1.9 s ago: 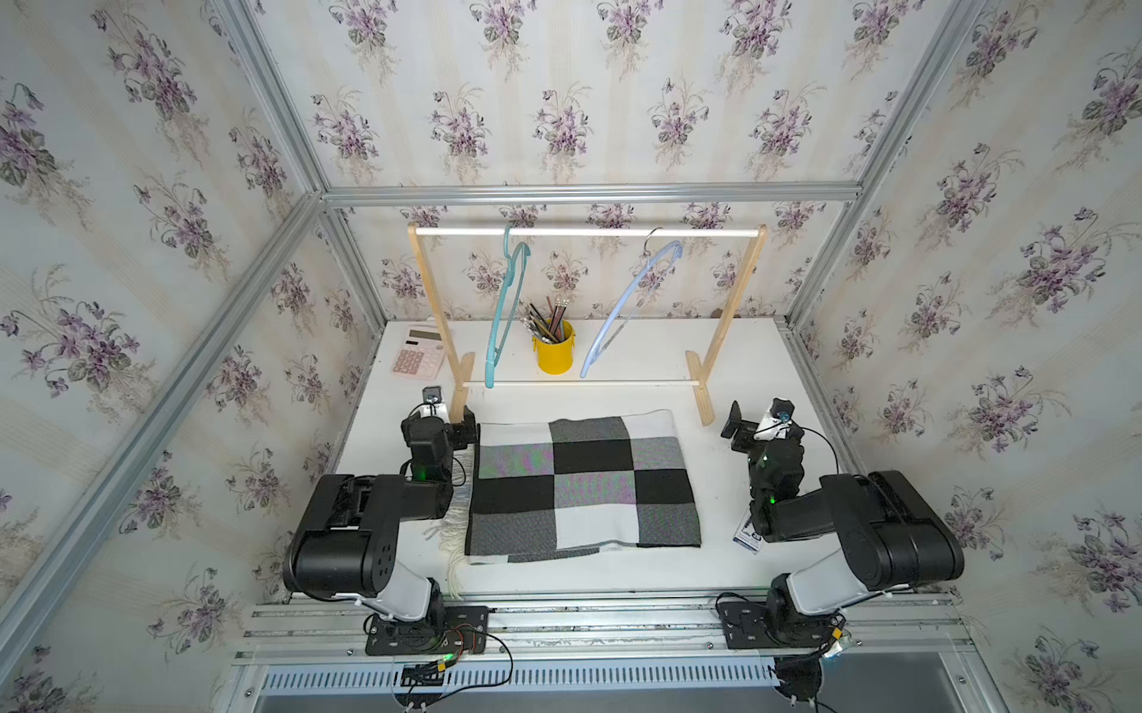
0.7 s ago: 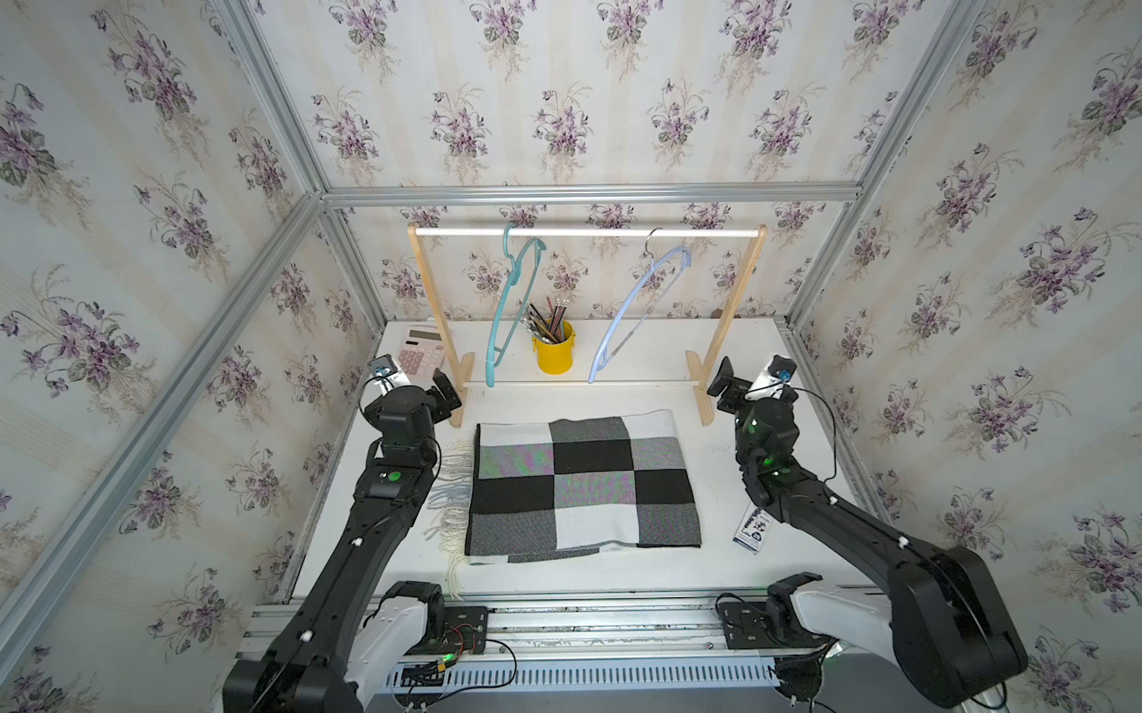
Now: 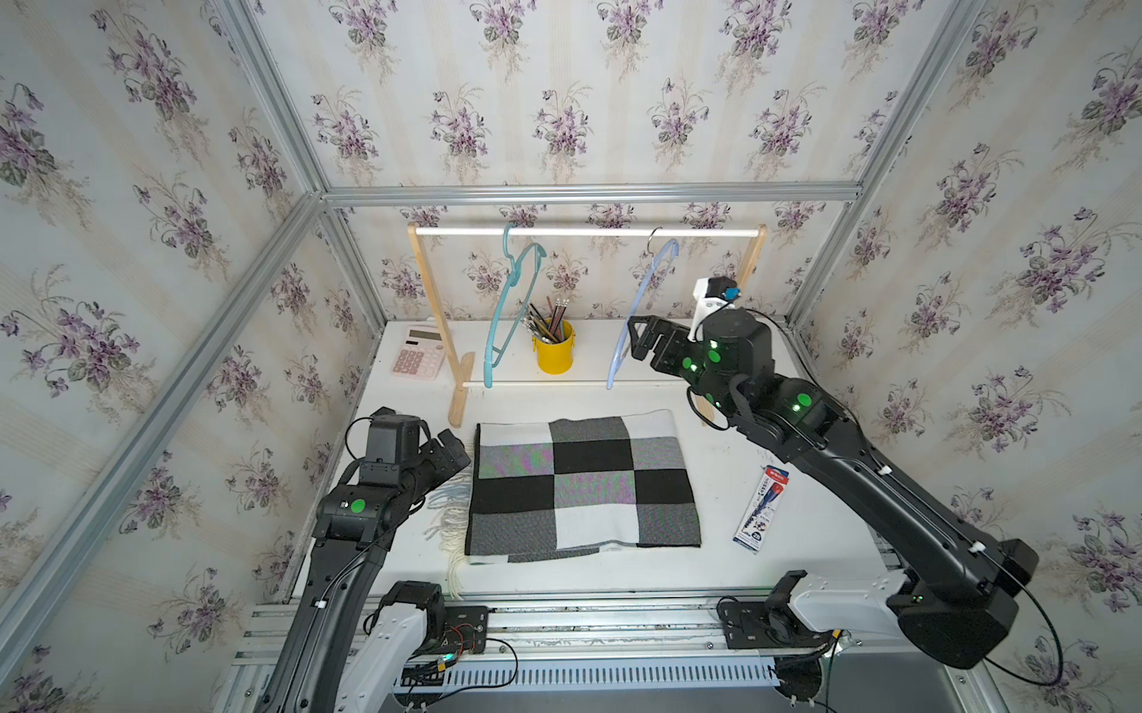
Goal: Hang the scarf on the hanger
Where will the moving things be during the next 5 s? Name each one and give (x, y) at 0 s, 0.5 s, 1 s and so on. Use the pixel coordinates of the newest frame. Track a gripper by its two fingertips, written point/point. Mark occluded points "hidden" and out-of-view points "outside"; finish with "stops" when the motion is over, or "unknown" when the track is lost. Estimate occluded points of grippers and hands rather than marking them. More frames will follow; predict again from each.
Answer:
light blue hanger: (642, 305) (639, 308) (644, 308) (644, 308) (642, 303) (638, 293) (639, 353) (641, 389) (635, 392) stops
robot's left gripper: (420, 473)/(461, 444) (432, 481)/(472, 453) (437, 477)/(476, 450) (437, 477)/(476, 450) (438, 477)/(476, 450) (432, 471)/(472, 443) (413, 451)/(455, 423) (467, 430)/(504, 412) (562, 381)/(611, 379) (607, 358)/(642, 360) (627, 368)/(628, 368)
robot's right gripper: (632, 320)/(676, 334) (604, 307)/(653, 319) (634, 314)/(666, 319) (650, 324)/(667, 326) (646, 324)/(652, 324) (648, 313)/(654, 313) (658, 378)/(664, 377) (658, 423)/(664, 422) (649, 428)/(655, 427) stops

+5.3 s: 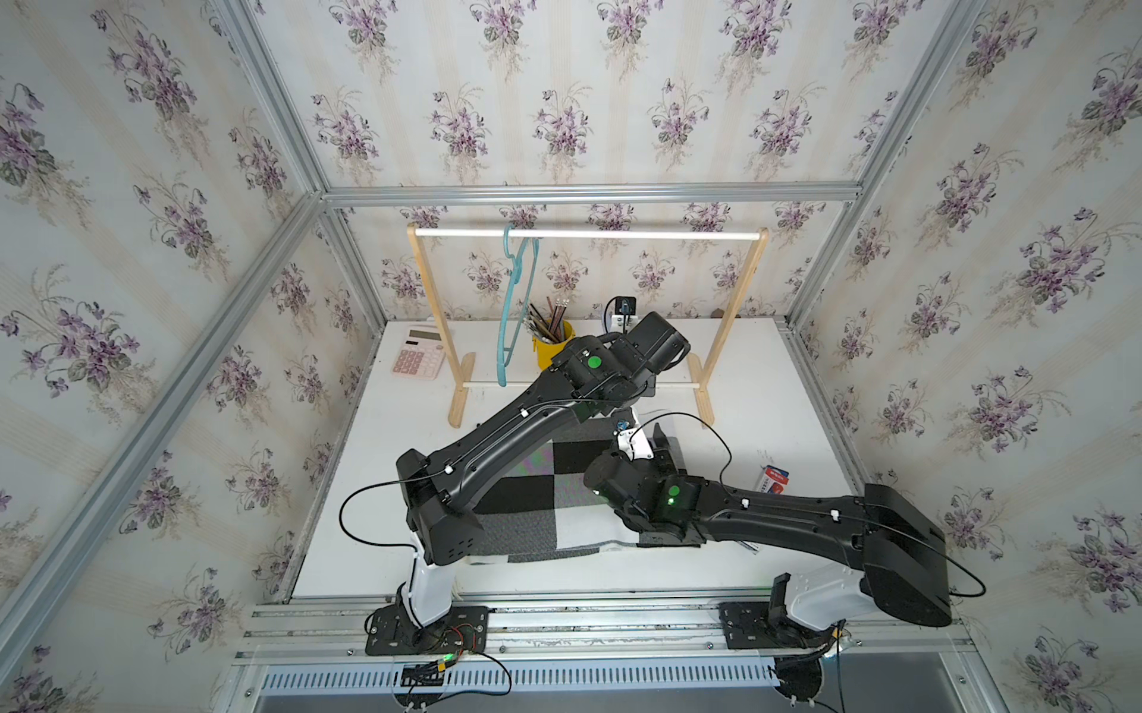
light blue hanger: (635, 399) (613, 417) (596, 462) (589, 487) (583, 503) (579, 501) (575, 488) (589, 487) (587, 490) stops
black, grey and white checkered scarf: (583, 488) (583, 488) (583, 488) (583, 488) (583, 488) (583, 487) (583, 487) (583, 487) (573, 487) (556, 488) (553, 488)
robot's left gripper: (622, 365)/(624, 365) (604, 360)/(606, 360) (573, 419)/(575, 419) (568, 441)/(569, 441) (560, 457)/(562, 457) (554, 461)/(556, 461) (546, 452)/(548, 452) (558, 437)/(560, 437) (555, 452)/(557, 452) (551, 457)/(553, 456) (550, 460)/(551, 460)
robot's right gripper: (631, 432)/(657, 426) (645, 466)/(687, 453) (684, 467)/(706, 479) (679, 477)/(693, 485) (684, 474)/(686, 475) (673, 460)/(674, 460) (671, 463)/(673, 464) (671, 462)/(673, 463) (654, 458)/(655, 458) (580, 491)/(581, 492) (559, 476)/(560, 477)

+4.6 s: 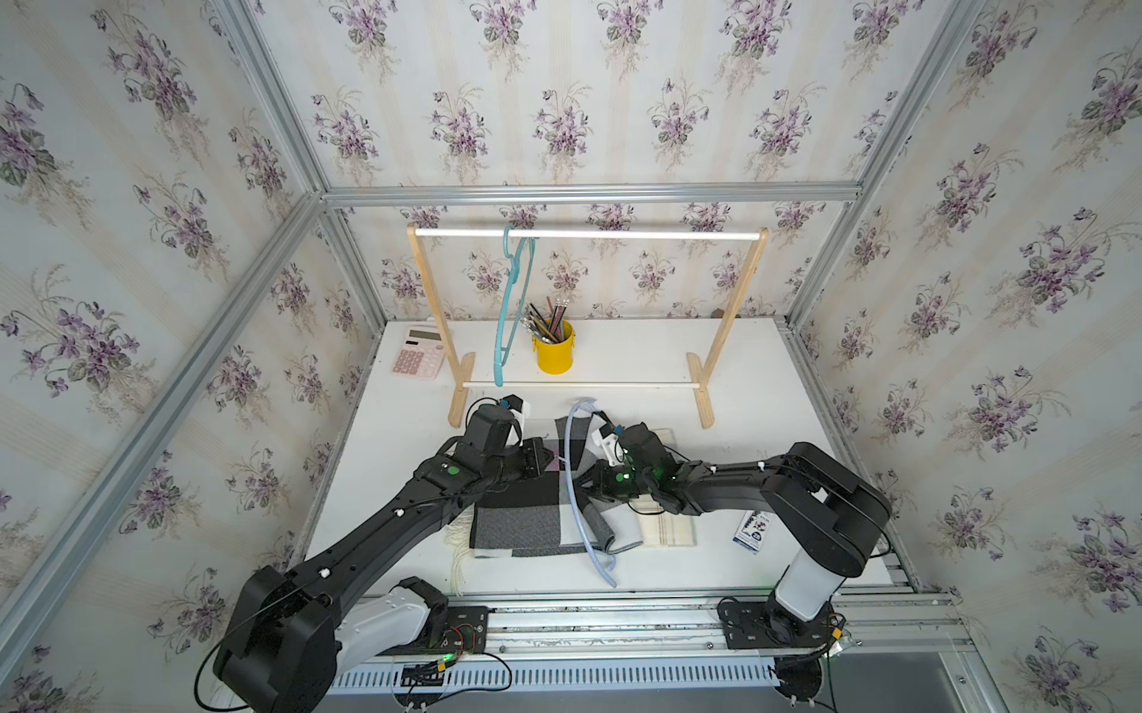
light blue hanger: (583, 492) (581, 496) (580, 497) (580, 497) (580, 497) (581, 497) (584, 495) (589, 489) (594, 487) (598, 487) (610, 483)
robot's left gripper: (551, 457)/(553, 456) (550, 461)/(551, 461) (548, 461)/(549, 461) (549, 457)/(551, 456) (551, 456)/(553, 456) (552, 456)/(553, 456) (553, 455)/(554, 455) (559, 444)/(560, 444) (569, 439)/(570, 439) (565, 441)/(566, 441) (594, 433)/(596, 433)
robot's right gripper: (572, 486)/(573, 487) (554, 478)/(562, 481) (573, 471)/(598, 480) (620, 434)/(638, 453) (612, 436)/(628, 455) (618, 445)/(633, 463) (613, 443)/(613, 443) (575, 441)/(576, 442) (567, 432)/(580, 446) (604, 441)/(621, 453) (648, 477)/(674, 474)

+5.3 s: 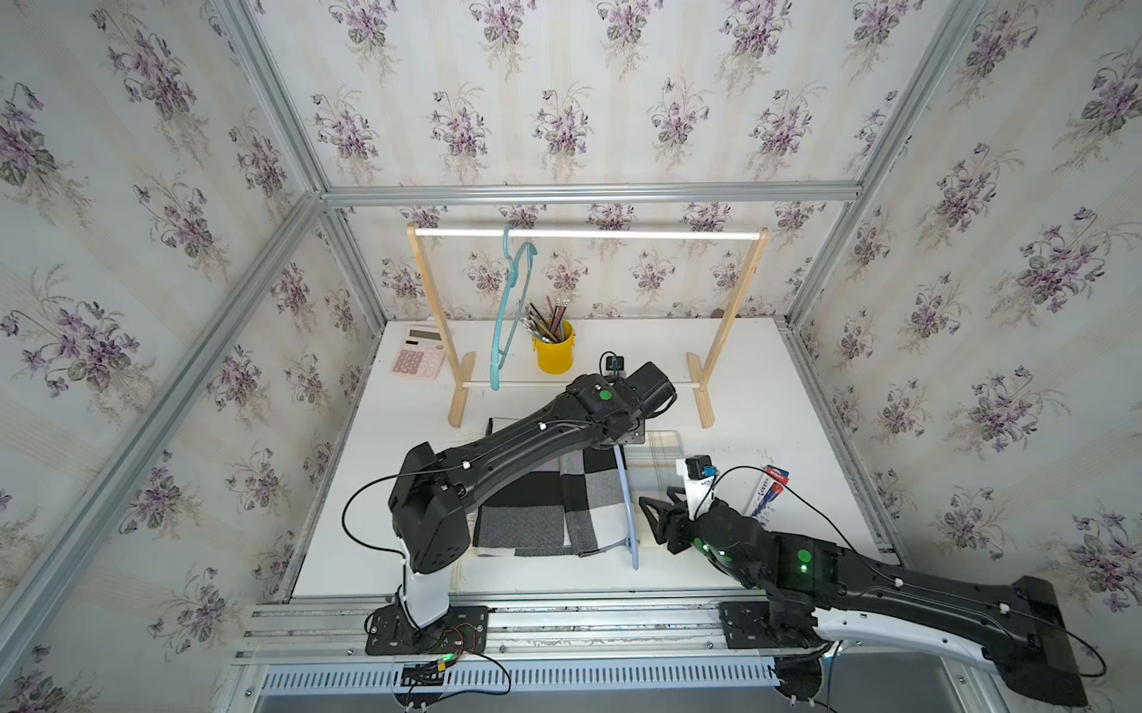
light blue hanger: (626, 478) (632, 474) (634, 472) (631, 465) (626, 463) (625, 462) (625, 461) (636, 426) (648, 385) (658, 385) (673, 378)
black, grey and white checkered scarf: (553, 487) (557, 485) (557, 485) (559, 483) (559, 483) (559, 483) (559, 483) (568, 468) (594, 432) (596, 421) (601, 419)
robot's left gripper: (614, 426)/(616, 426) (617, 423)/(619, 423) (618, 423)/(620, 423) (596, 420)/(629, 420) (537, 497)/(570, 493) (562, 472)/(580, 465) (573, 468)/(575, 467) (552, 438)/(554, 437) (537, 419)/(539, 418) (527, 413)/(529, 412) (529, 426)/(531, 425)
robot's right gripper: (641, 500)/(667, 490) (613, 483)/(641, 473) (622, 472)/(630, 470) (626, 467)/(631, 465) (627, 466)/(633, 465) (626, 466)/(631, 466) (628, 466)/(633, 465) (658, 421)/(664, 420) (683, 385)/(688, 384) (692, 386)/(698, 385) (707, 379)/(713, 378)

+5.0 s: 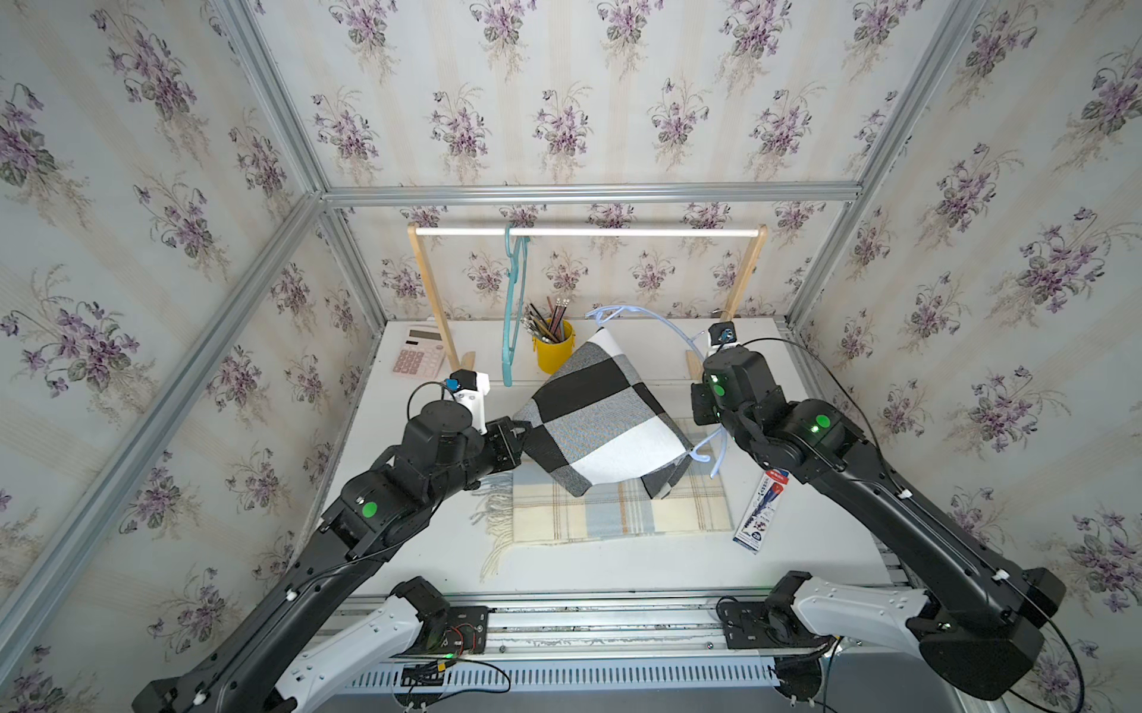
light blue hanger: (673, 378) (697, 372) (703, 375) (696, 378) (681, 378) (666, 381) (670, 380) (673, 377) (670, 383) stops
black, grey and white checkered scarf: (601, 419) (642, 416) (660, 424) (669, 430) (660, 431) (646, 430) (646, 427) (647, 423) (641, 423) (631, 423) (630, 424)
robot's left gripper: (529, 426)/(531, 425) (576, 436)/(577, 435) (586, 429)/(608, 420) (552, 425)/(578, 419) (586, 363)/(609, 349) (614, 333)/(640, 312) (620, 329)/(647, 306) (655, 301)/(655, 300) (662, 318)/(664, 315) stops
robot's right gripper: (707, 379)/(713, 378) (738, 368)/(744, 368) (739, 372)/(745, 371) (725, 377)/(731, 375) (708, 378)/(713, 374) (709, 370)/(714, 366) (704, 373)/(709, 370) (701, 373)/(706, 370) (678, 383)/(702, 367) (676, 434)/(716, 414) (676, 459)/(699, 451)

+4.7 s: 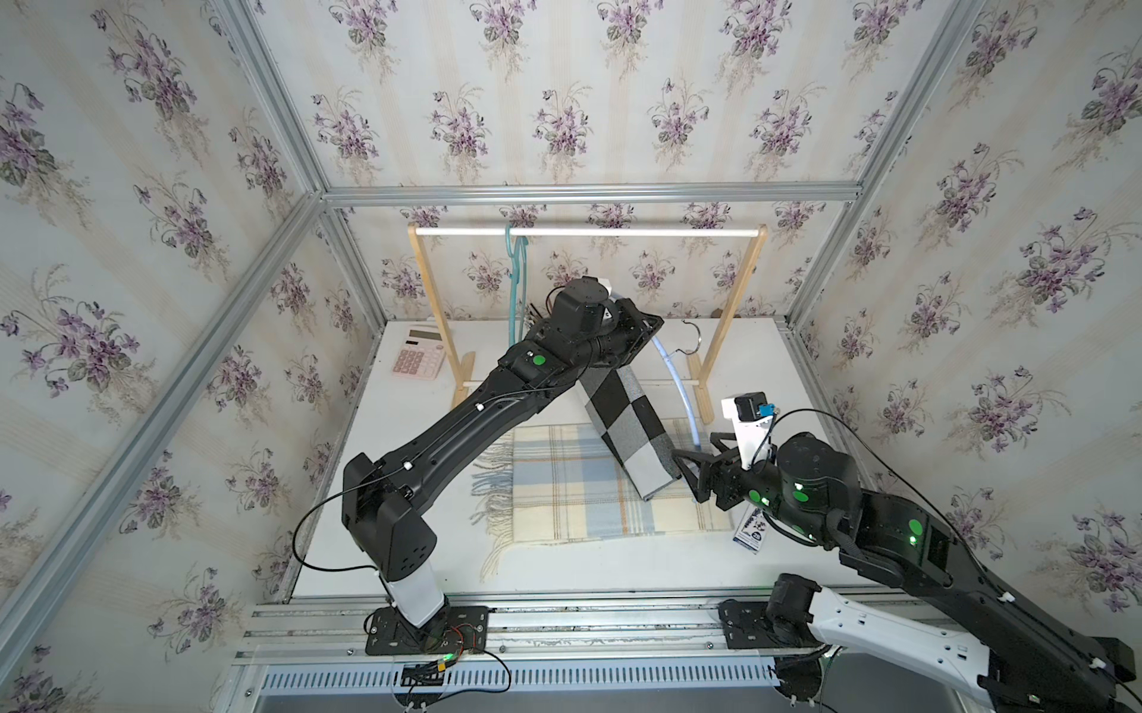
light blue hanger: (664, 389) (664, 389) (683, 359) (703, 330) (693, 333) (688, 329) (682, 308) stops
black, grey and white checkered scarf: (630, 422) (630, 424) (658, 396) (687, 367) (675, 369) (671, 365) (663, 346) stops
robot's left gripper: (660, 322)/(662, 319) (660, 320)/(662, 318) (646, 325)/(660, 308) (565, 348)/(603, 326) (498, 390)/(540, 379) (479, 408)/(524, 398) (481, 407)/(526, 397) (476, 411)/(521, 402) (475, 413)/(521, 404) (462, 376)/(518, 373) (474, 313)/(514, 316)
robot's right gripper: (673, 452)/(709, 437) (678, 457)/(690, 453) (689, 438)/(694, 437) (709, 389)/(716, 388) (694, 360)/(700, 359) (692, 367)/(697, 367) (700, 349)/(706, 349) (683, 334)/(689, 334) (673, 336)/(702, 337) (662, 374)/(697, 365) (615, 466)/(638, 450)

